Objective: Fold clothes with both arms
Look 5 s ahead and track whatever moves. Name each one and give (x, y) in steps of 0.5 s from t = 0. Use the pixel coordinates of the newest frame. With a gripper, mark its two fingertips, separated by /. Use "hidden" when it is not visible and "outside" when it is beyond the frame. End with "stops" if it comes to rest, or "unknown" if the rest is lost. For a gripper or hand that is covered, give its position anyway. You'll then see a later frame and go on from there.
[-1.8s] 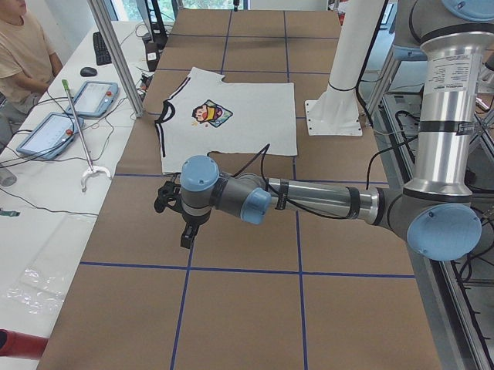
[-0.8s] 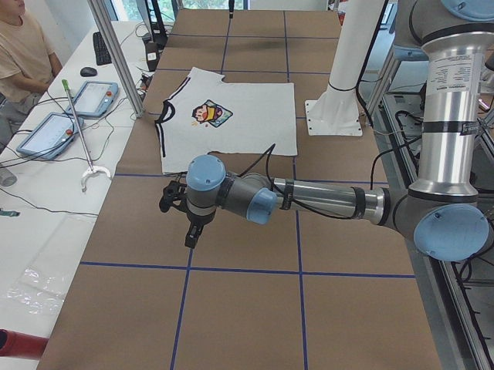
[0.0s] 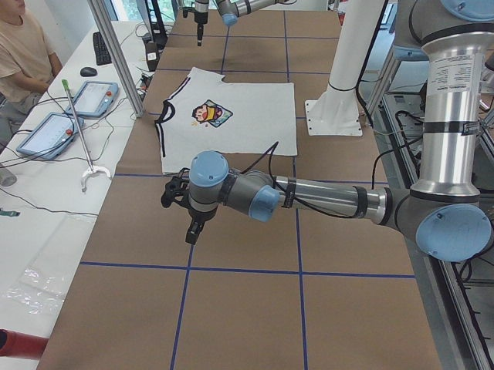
robot's left gripper: (194, 239)/(205, 214) (194, 239)/(205, 214) (194, 238)/(206, 213) (194, 234)/(205, 210) (193, 232)/(205, 208) (193, 232)/(205, 207) (194, 228)/(206, 204) (199, 220)/(212, 197) (205, 215)/(218, 192) (205, 210)/(216, 187) (189, 187)/(199, 166)
robot's right gripper: (199, 48)/(199, 42) (190, 59)/(194, 53) (192, 66)/(196, 60) (190, 70)/(194, 64) (192, 71)/(195, 66) (193, 70)/(193, 69) (191, 72)/(192, 72) (187, 82)/(187, 82) (180, 85)/(180, 85) (178, 87)/(183, 83) (191, 69)/(198, 67)

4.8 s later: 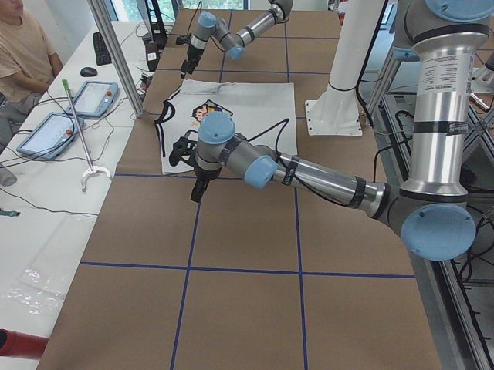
robot's left gripper: (196, 197)/(207, 175) (187, 172)/(193, 152) (178, 167)/(182, 148) (167, 169)/(171, 153) (166, 174)/(169, 161) (168, 174)/(170, 167) (164, 161)/(164, 160) (169, 140)/(169, 140) (175, 130)/(175, 130) (174, 134)/(174, 133) (180, 124)/(181, 117)
robot's right gripper: (184, 78)/(191, 74) (202, 59)/(208, 57) (210, 45)/(216, 45) (212, 43)/(217, 43) (213, 43)/(218, 42) (213, 43)/(218, 42) (212, 43)/(217, 42) (211, 44)/(216, 43) (210, 45)/(216, 44) stops

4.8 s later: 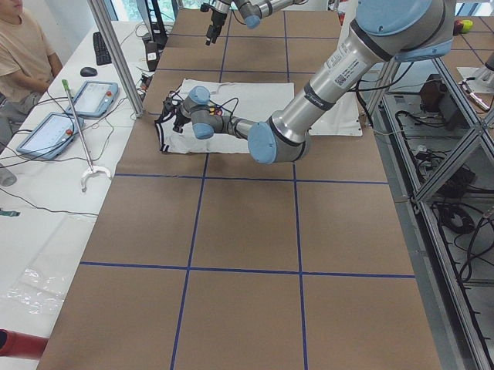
robot's left gripper: (175, 130)/(175, 127) (196, 121)/(198, 110) (221, 125)/(223, 111) (231, 130)/(234, 115) (232, 133)/(235, 117) (232, 134)/(235, 118) (232, 135)/(235, 119) (232, 135)/(235, 119) (232, 136)/(235, 120) (235, 136)/(236, 120) (263, 135)/(260, 119)
robot's right gripper: (208, 46)/(213, 44) (222, 58)/(228, 52) (257, 70)/(264, 64) (282, 81)/(289, 75) (284, 87)/(292, 81) (285, 88)/(293, 82) (285, 89)/(293, 83) (286, 88)/(294, 82) (290, 87)/(293, 85) (292, 84)/(292, 84) (291, 79)/(292, 79)

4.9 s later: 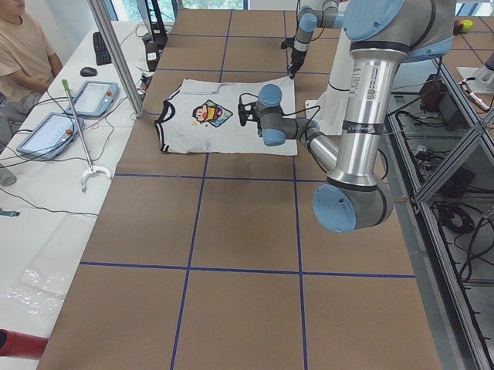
robot's left gripper: (258, 133)/(256, 117) (286, 151)/(281, 137) (294, 153)/(288, 142) (299, 157)/(292, 147) (299, 157)/(294, 149) (297, 154)/(296, 154) (299, 139)/(299, 139) (303, 129)/(303, 129) (304, 119)/(304, 119) (280, 112)/(280, 111) (237, 113)/(237, 113)
robot's right gripper: (291, 79)/(292, 79) (292, 78)/(292, 77) (291, 77)/(292, 77) (291, 77)/(291, 77) (291, 77)/(291, 77) (290, 77)/(290, 77) (290, 74)/(291, 74) (296, 69)/(297, 69) (297, 61)/(297, 61) (281, 59)/(281, 59) (248, 60)/(249, 60)

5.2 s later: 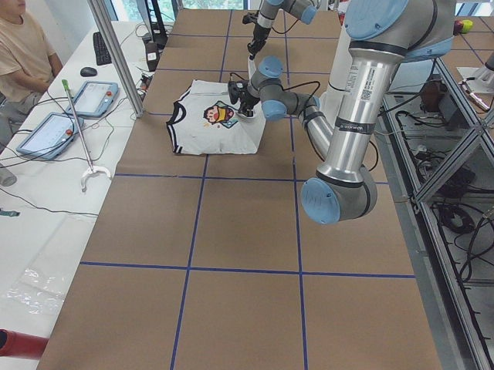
white cartoon-print T-shirt: (218, 115) (213, 115) (209, 115) (208, 116) (208, 116) (208, 117) (208, 118) (208, 118) (208, 118) (209, 118) (212, 116)
robot's left gripper: (226, 115)/(226, 115) (206, 118)/(206, 117) (193, 124)/(193, 123) (185, 135)/(185, 135) (181, 139)/(181, 139) (181, 142)/(181, 142) (179, 142)/(179, 137) (177, 143)/(176, 132) stops
robot's right gripper: (236, 58)/(237, 58) (217, 56)/(218, 56) (202, 64)/(202, 64) (197, 69)/(197, 69) (192, 70)/(192, 70) (193, 73)/(194, 72) (192, 74)/(195, 73) (205, 74)/(216, 70) (226, 76)/(236, 72) (233, 83)/(242, 79) (234, 85)/(240, 83)

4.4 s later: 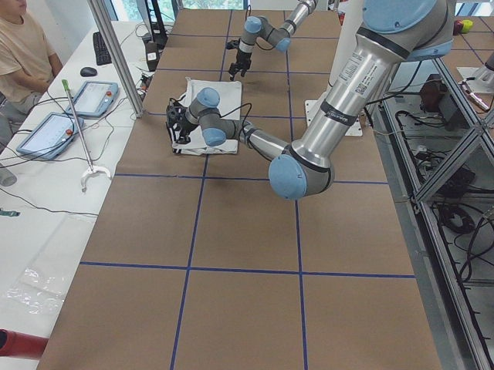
white cartoon-print T-shirt: (208, 118) (211, 117) (215, 115) (219, 114) (234, 111) (248, 107) (263, 104) stops
robot's left gripper: (178, 143)/(177, 131) (178, 143)/(177, 132) (178, 143)/(177, 132) (178, 139)/(178, 128) (187, 135)/(187, 124) (215, 124)/(212, 112) (247, 128)/(241, 115) (261, 138)/(255, 127) (261, 142)/(255, 133) (258, 142)/(252, 133) (255, 144)/(251, 137)
robot's right gripper: (232, 81)/(242, 78) (234, 85)/(242, 82) (237, 85)/(237, 84) (251, 73)/(251, 73) (284, 63)/(284, 63) (303, 62)/(305, 60) (278, 54)/(287, 48) (255, 51)/(265, 46) (251, 53)/(261, 47) (252, 55)/(261, 49) (252, 57)/(262, 50)

